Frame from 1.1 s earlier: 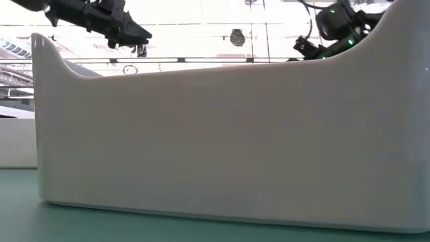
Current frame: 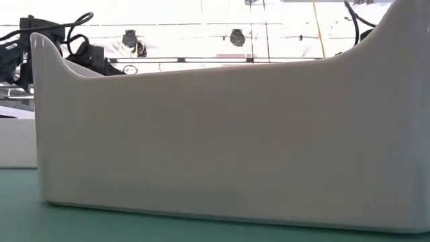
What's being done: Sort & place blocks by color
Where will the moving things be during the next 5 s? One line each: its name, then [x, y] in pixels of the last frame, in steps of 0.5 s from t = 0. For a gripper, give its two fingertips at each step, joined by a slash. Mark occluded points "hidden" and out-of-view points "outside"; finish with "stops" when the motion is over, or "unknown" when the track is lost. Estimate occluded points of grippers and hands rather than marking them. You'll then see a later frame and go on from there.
left gripper: [133, 78]/[129, 87] [133, 79]/[129, 87] [136, 75]/[132, 85] [117, 37]/[115, 47] [98, 9]/[98, 21] [91, 7]/[90, 18] [88, 10]/[84, 20] stops
right gripper: [310, 98]/[318, 104] [310, 98]/[318, 104] [300, 90]/[310, 97] [306, 82]/[315, 90] [320, 79]/[329, 87] [327, 80]/[336, 88] [332, 82]/[342, 90] stops

